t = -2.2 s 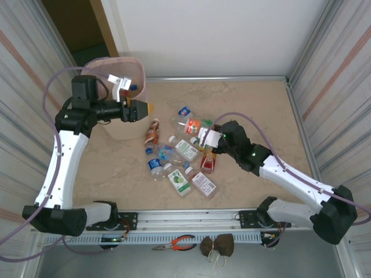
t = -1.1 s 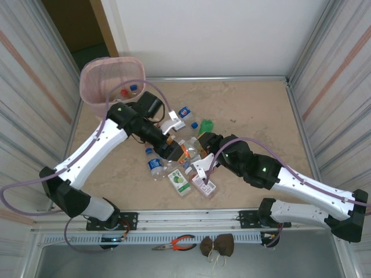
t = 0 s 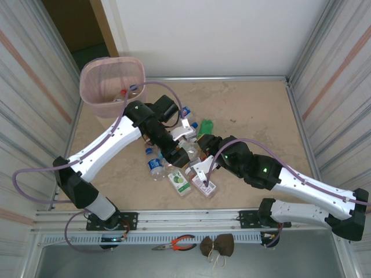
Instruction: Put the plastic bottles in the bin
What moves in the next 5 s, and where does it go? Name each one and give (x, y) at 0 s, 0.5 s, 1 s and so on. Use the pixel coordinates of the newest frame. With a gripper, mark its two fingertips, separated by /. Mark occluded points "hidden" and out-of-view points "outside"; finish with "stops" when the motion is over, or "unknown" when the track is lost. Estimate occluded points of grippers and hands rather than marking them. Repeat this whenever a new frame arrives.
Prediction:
clear bottle with orange cap and label: (182, 153) (183, 153) (184, 152) (179, 136) (167, 113) (127, 80) (107, 81) (106, 94) (106, 98) (105, 100) (105, 102)
robot's left gripper: (182, 156)/(188, 166) (183, 156)/(187, 164) (183, 153)/(187, 162) (178, 138)/(183, 145) (165, 115)/(172, 121) (124, 79)/(133, 81) (101, 82)/(112, 82) (97, 96)/(108, 96) (101, 106)/(116, 106) (100, 100)/(118, 99) (101, 92)/(118, 90)
robot's right gripper: (202, 144)/(199, 140) (202, 145)/(199, 140) (208, 153)/(204, 138) (205, 151)/(217, 132) (214, 132)/(228, 136) (215, 129)/(227, 136) (213, 131)/(225, 138) (213, 132)/(226, 138) (214, 132)/(226, 139) (214, 132)/(228, 138) (211, 130)/(226, 136)

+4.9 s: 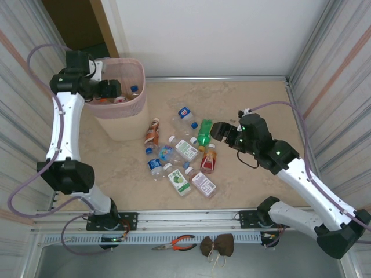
amber tea bottle with red label: (209, 159) (209, 159) (209, 159) (209, 159) (210, 159) (211, 156) (215, 138) (212, 127) (206, 126) (204, 127) (203, 126)
robot's left gripper: (100, 92)/(118, 90) (105, 94)/(122, 92) (112, 101)/(127, 99) (116, 109)/(129, 107) (116, 111)/(130, 108) (117, 111)/(130, 108) (123, 109)/(134, 106) (160, 105)/(165, 114) (193, 110)/(192, 130) (208, 121)/(204, 141) (211, 123)/(207, 139)
robot's right gripper: (213, 129)/(228, 135) (205, 133)/(220, 139) (203, 144)/(216, 149) (201, 160)/(215, 164) (203, 166)/(217, 167) (207, 164)/(219, 165) (213, 148)/(224, 147) (208, 139)/(216, 133) (201, 141)/(207, 130) (199, 141)/(204, 129) (199, 141)/(204, 129)

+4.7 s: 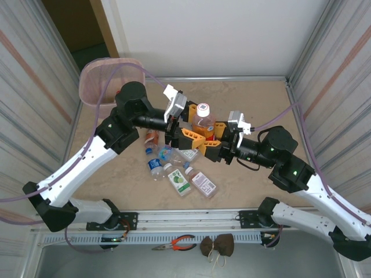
amber tea bottle with red label: (203, 126) (203, 126) (198, 124) (170, 103) (123, 76) (126, 82) (129, 89) (132, 94) (133, 96) stops
robot's left gripper: (209, 121)/(204, 140) (211, 124)/(207, 139) (205, 122)/(204, 137) (173, 99)/(179, 110) (121, 74)/(132, 78) (115, 80)/(124, 80) (123, 89)/(132, 88) (130, 97)/(140, 95) (127, 96)/(139, 93) (122, 85)/(135, 83) (122, 93)/(134, 92)
robot's right gripper: (199, 141)/(204, 129) (199, 142)/(204, 129) (201, 145)/(210, 126) (208, 144)/(219, 125) (206, 143)/(218, 125) (208, 143)/(220, 124) (209, 143)/(221, 124) (209, 143)/(221, 125) (209, 141)/(223, 124) (205, 134)/(222, 125) (201, 141)/(218, 141)

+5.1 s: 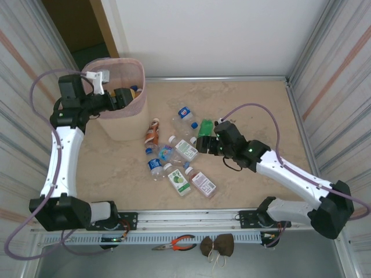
green bottle with yellow cap: (205, 134) (205, 134) (205, 134) (205, 133) (204, 133) (198, 133) (193, 133) (191, 141) (189, 149) (187, 149) (186, 150)
robot's left gripper: (123, 95)/(134, 94) (124, 105)/(135, 103) (125, 106)/(135, 104) (125, 106)/(135, 104) (125, 106)/(135, 104) (129, 106)/(139, 105) (143, 108)/(152, 110) (167, 116)/(174, 123) (183, 133)/(188, 142) (191, 148)/(195, 158) (193, 149)/(196, 158)
robot's right gripper: (200, 143)/(216, 143) (204, 145)/(214, 148) (198, 148)/(207, 151) (199, 149)/(205, 151) (201, 147)/(206, 149) (211, 143)/(217, 143) (214, 144)/(217, 138) (209, 144)/(208, 139) (210, 135)/(207, 131) (206, 129)/(203, 126) (204, 131)/(201, 129)

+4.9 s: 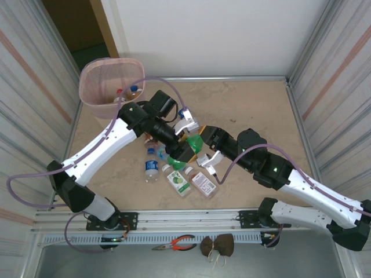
green bottle with yellow cap: (186, 151) (185, 149) (185, 147) (184, 145) (178, 135) (162, 110) (135, 81) (117, 74) (121, 91) (123, 95) (125, 94)
robot's left gripper: (192, 149)/(196, 159) (193, 149)/(196, 158) (193, 150)/(195, 158) (189, 143)/(193, 152) (185, 135)/(190, 143) (170, 111)/(177, 118) (131, 68)/(141, 72) (117, 75)/(127, 74) (120, 99)/(130, 97) (121, 103)/(134, 100) (118, 100)/(132, 98)
robot's right gripper: (204, 131)/(201, 129) (204, 131)/(201, 129) (208, 136)/(201, 132) (213, 140)/(217, 125) (216, 133)/(230, 127) (223, 124)/(233, 130) (222, 123)/(231, 131) (221, 123)/(230, 131) (222, 125)/(231, 132) stops

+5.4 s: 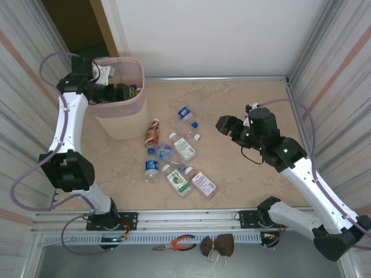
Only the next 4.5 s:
clear Pepsi bottle: (187, 115) (187, 115) (187, 115) (187, 115) (186, 114) (188, 113) (190, 109) (189, 116) (186, 142) (187, 154)
robot's left gripper: (113, 95)/(128, 94) (108, 95)/(125, 94) (102, 95)/(120, 96) (107, 105)/(124, 106) (108, 106)/(124, 106) (109, 107)/(125, 106) (113, 105)/(127, 105) (130, 104)/(143, 107) (167, 121)/(176, 130) (185, 145)/(191, 155)
robot's right gripper: (219, 123)/(230, 130) (208, 114)/(219, 119) (192, 110)/(201, 110) (191, 123)/(198, 121) (191, 125)/(197, 122) (192, 126)/(197, 124) (201, 120)/(205, 116) (205, 124)/(207, 118) (205, 140)/(205, 133) (214, 152)/(212, 145)

